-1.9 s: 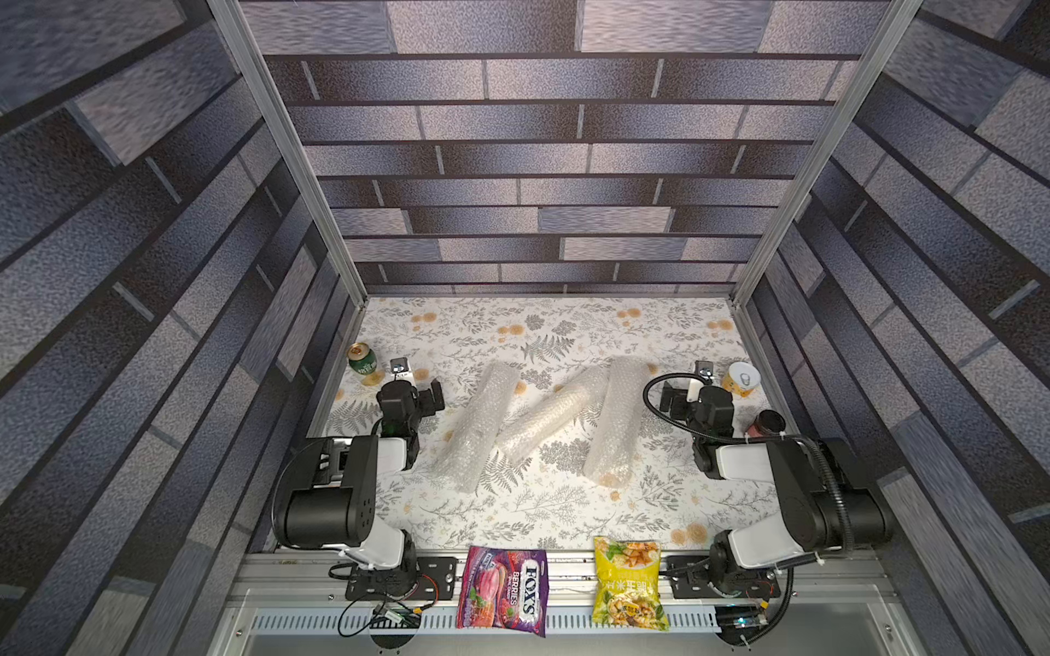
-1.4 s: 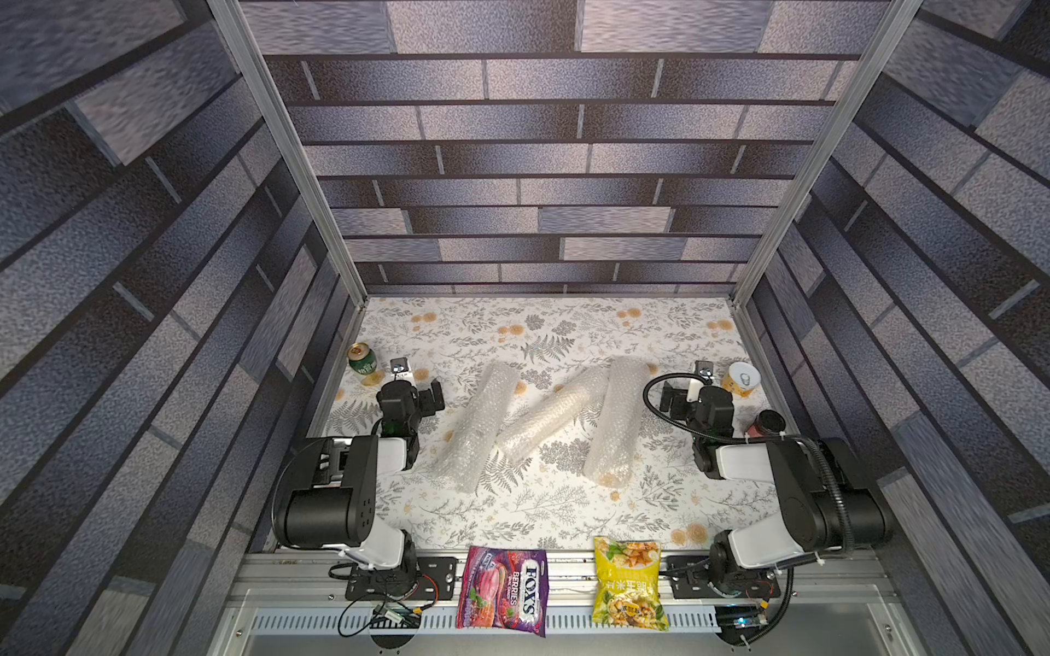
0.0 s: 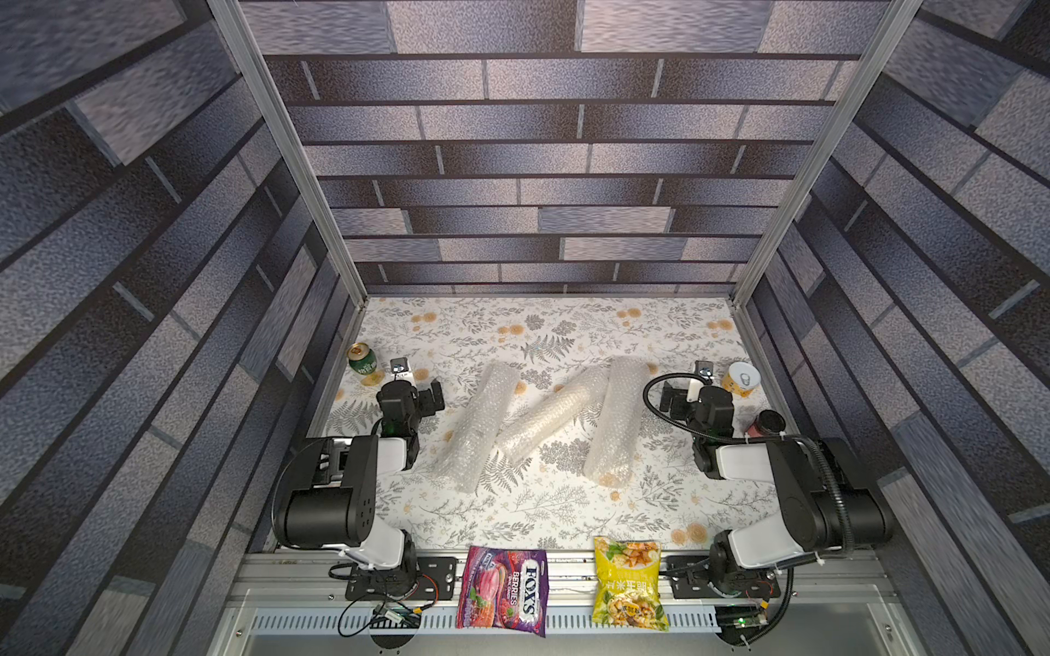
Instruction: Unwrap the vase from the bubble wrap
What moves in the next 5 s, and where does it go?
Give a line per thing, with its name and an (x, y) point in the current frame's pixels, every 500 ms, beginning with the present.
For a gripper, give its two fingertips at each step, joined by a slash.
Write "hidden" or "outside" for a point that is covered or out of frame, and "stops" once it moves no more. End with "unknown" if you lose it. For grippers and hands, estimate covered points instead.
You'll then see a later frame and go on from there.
clear bubble wrap sheet: (619, 420) (619, 420) (619, 420) (619, 420) (619, 420) (619, 420) (619, 420) (621, 421) (632, 423) (639, 427) (635, 435)
clear glass vase: (619, 420) (619, 420) (619, 420) (619, 420) (619, 420) (619, 420) (619, 420) (621, 421) (632, 423) (639, 427) (635, 433)
robot's left gripper: (396, 388)/(434, 382) (393, 371)/(432, 364) (411, 353)/(453, 347) (446, 361)/(487, 354) (491, 374)/(530, 369) (519, 387)/(558, 388) (528, 391)/(567, 393) (548, 394)/(587, 398) (580, 414)/(603, 418) (581, 421)/(600, 424) (572, 407)/(589, 407)
robot's right gripper: (667, 383)/(706, 386) (669, 383)/(703, 386) (673, 361)/(701, 364) (671, 385)/(696, 392) (645, 406)/(669, 413) (620, 398)/(647, 400) (609, 404)/(637, 403) (616, 414)/(645, 413) (643, 422)/(673, 427) (660, 446)/(691, 453) (659, 456)/(690, 461)

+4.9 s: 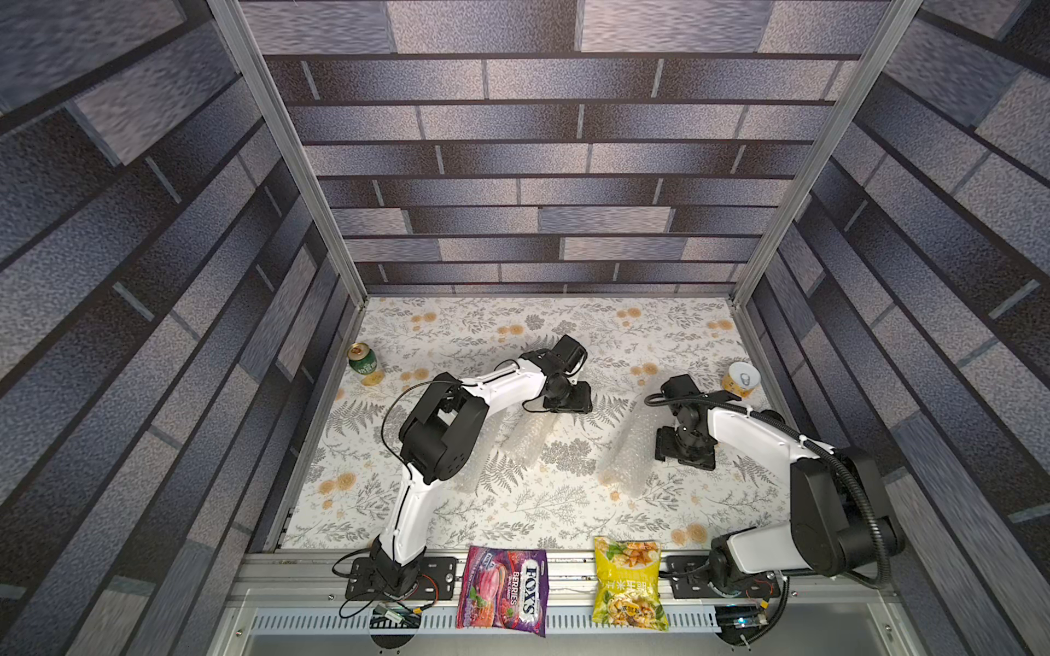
clear bubble wrap sheet: (637, 436) (628, 428) (625, 423) (618, 417) (603, 417) (599, 422) (603, 425) stops
clear glass vase: (637, 435) (628, 428) (625, 423) (618, 417) (603, 417) (599, 420) (603, 423) stops
robot's left gripper: (572, 408)/(590, 408) (566, 395)/(583, 394) (598, 410)/(615, 411) (586, 418)/(602, 418) (579, 403)/(596, 401) (593, 406)/(610, 405) (604, 414)/(614, 414) (602, 419)/(611, 419) (610, 422)/(619, 423) stops
robot's right gripper: (661, 459)/(693, 465) (656, 445)/(687, 451) (653, 432)/(683, 438) (635, 426)/(661, 435) (610, 425)/(634, 435) (628, 410)/(655, 416) (621, 410)/(639, 417) (624, 421)/(636, 426) (624, 422)/(636, 427) (629, 431)/(633, 433) (633, 434)/(634, 434)

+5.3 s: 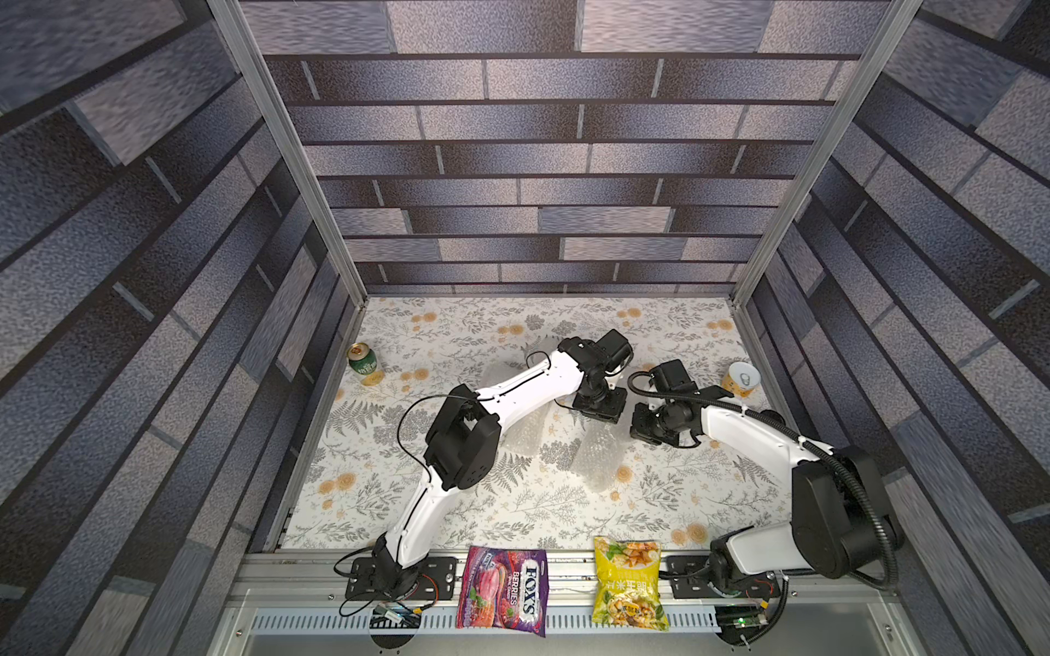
clear bubble wrap sheet: (609, 428) (610, 428) (612, 428) (618, 429) (628, 429) (640, 428) (643, 426) (641, 423) (646, 421) (657, 420) (667, 418)
clear glass vase: (607, 425) (606, 424) (606, 423) (612, 424) (620, 425) (632, 425) (623, 423) (609, 421) (609, 421) (614, 421) (619, 421)
robot's left gripper: (606, 418)/(615, 420) (602, 418)/(610, 420) (597, 416)/(605, 418) (597, 415)/(606, 417) (602, 418)/(616, 419) (603, 421)/(617, 421) (598, 417)/(610, 417) (597, 408)/(609, 408) (592, 411)/(605, 410) (593, 411)/(606, 410) (583, 412)/(597, 412)
robot's right gripper: (633, 434)/(633, 435) (635, 435)/(636, 435) (642, 443)/(642, 443) (646, 437)/(646, 437) (661, 429)/(661, 429) (675, 421)/(675, 421) (688, 417)/(688, 417) (693, 411)/(694, 411) (707, 410)/(707, 410) (731, 399)/(731, 399) (751, 396)/(752, 396)

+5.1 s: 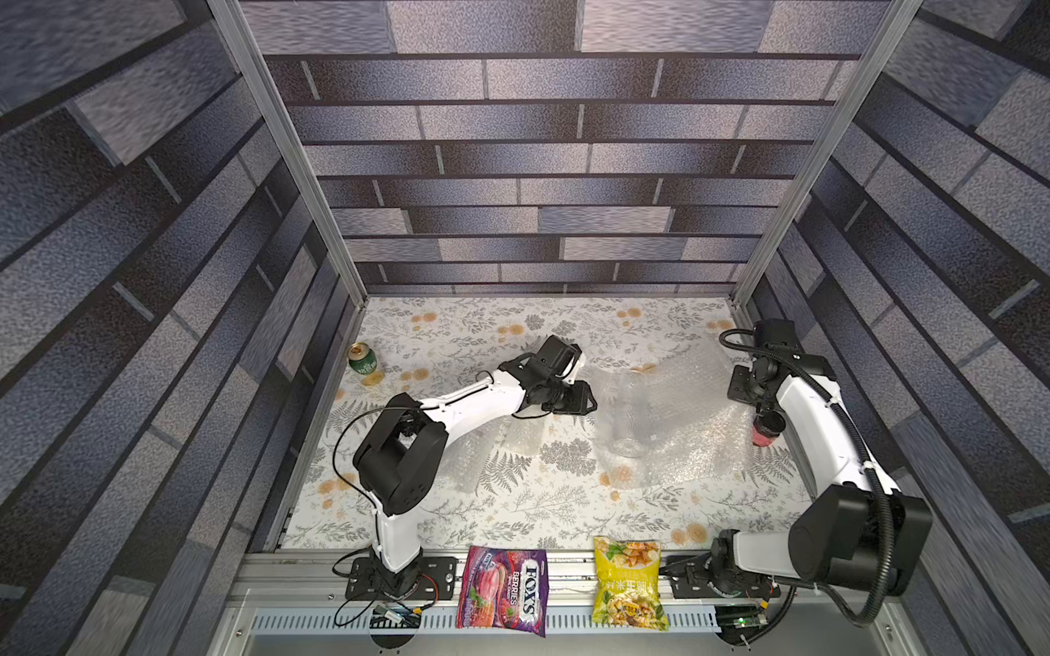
clear glass vase: (620, 421) (625, 421) (630, 421) (632, 421) (633, 421) (633, 421) (634, 421) (641, 421) (647, 422) (643, 419) (636, 412)
robot's left gripper: (581, 405)/(595, 406) (559, 389)/(584, 390) (535, 373)/(556, 373) (505, 374)/(530, 371) (498, 375)/(523, 371) (498, 374)/(523, 370) (500, 374)/(525, 370) (503, 375)/(527, 371) (511, 379)/(536, 377) (517, 382)/(542, 380) (520, 380)/(546, 379)
robot's right gripper: (752, 396)/(752, 396) (732, 374)/(757, 384) (658, 380)/(682, 391) (630, 382)/(659, 392) (623, 376)/(652, 385) (619, 385)/(649, 392) (620, 386)/(647, 392) (624, 388)/(649, 394) (633, 386)/(659, 392) (638, 379)/(666, 385) (634, 379)/(661, 383)

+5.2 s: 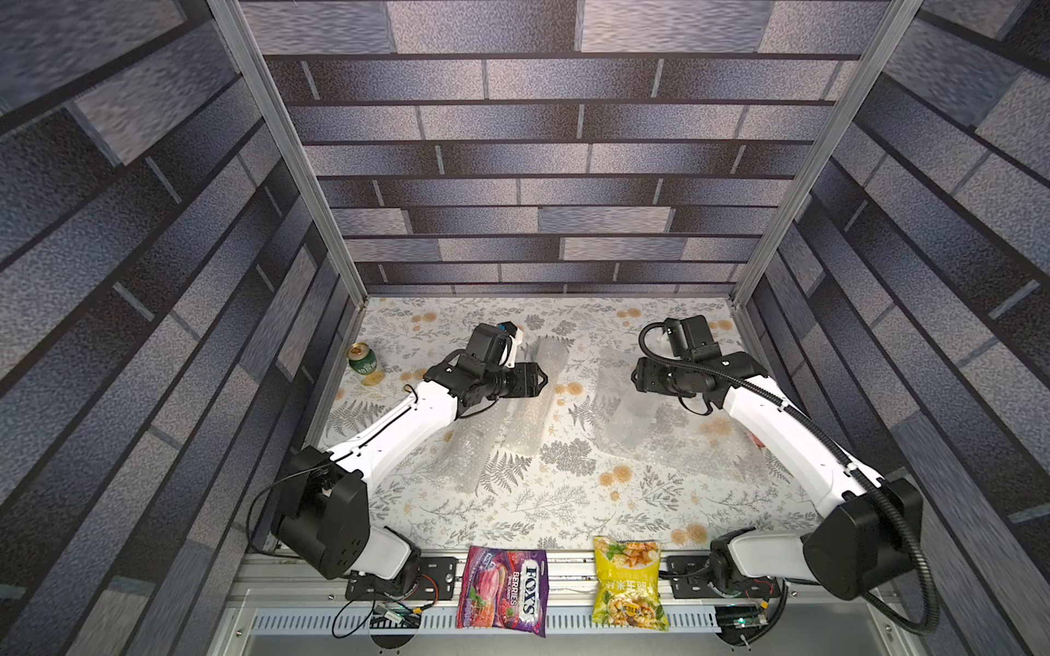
clear glass vase: (633, 410) (624, 391) (611, 362) (596, 327) (591, 320) stops
robot's right gripper: (633, 377)/(660, 380) (627, 356)/(655, 357) (609, 314)/(636, 312) (585, 286)/(610, 282) (579, 292)/(603, 287) (576, 299)/(599, 295) (577, 300)/(600, 296) (576, 301)/(601, 297) (577, 286)/(606, 281) (615, 327)/(625, 327) (583, 407)/(590, 409)

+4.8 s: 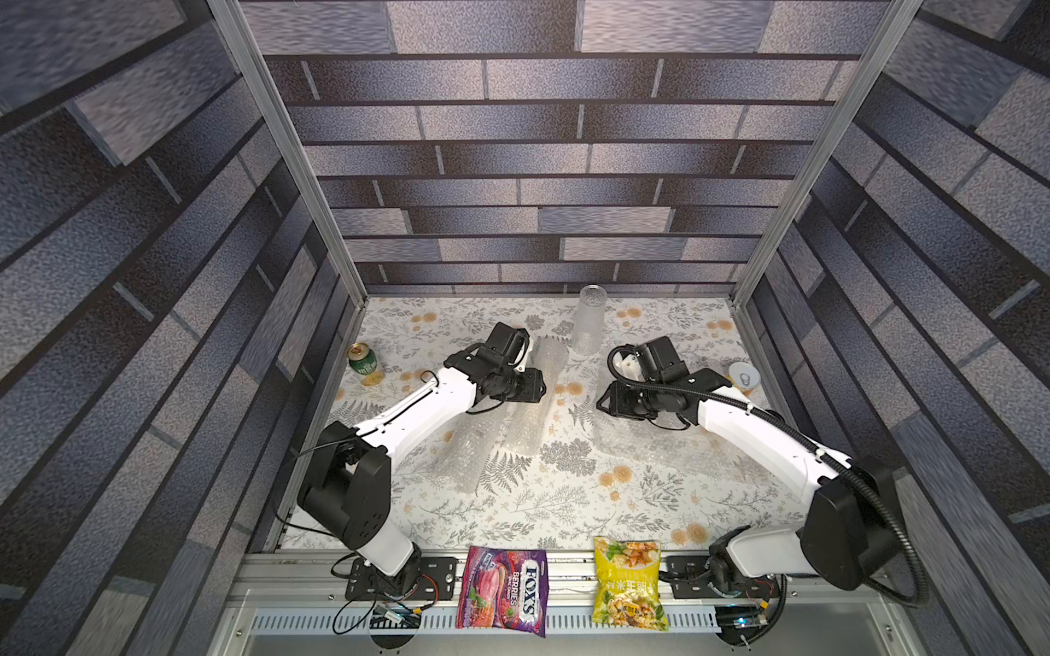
bubble-wrapped cream vase: (536, 397) (536, 397) (536, 397) (536, 397) (535, 397) (535, 397) (534, 397) (533, 397) (543, 404) (557, 415) (569, 425)
robot's left gripper: (524, 389)/(544, 390) (525, 397)/(544, 398) (519, 397)/(539, 398) (515, 397)/(534, 397) (513, 395)/(532, 395) (513, 395)/(532, 395) (512, 394)/(530, 394) (511, 394)/(530, 394) (522, 401)/(541, 401) (532, 398)/(552, 400) (552, 406)/(571, 409)
robot's right gripper: (596, 406)/(607, 408) (565, 406)/(572, 407) (555, 398)/(563, 400) (552, 400)/(560, 401) (550, 398)/(558, 399) (548, 398)/(556, 399) (548, 400)/(554, 401) (546, 399)/(547, 399) (559, 404)/(559, 404) (575, 414)/(576, 414) (593, 423)/(593, 423)

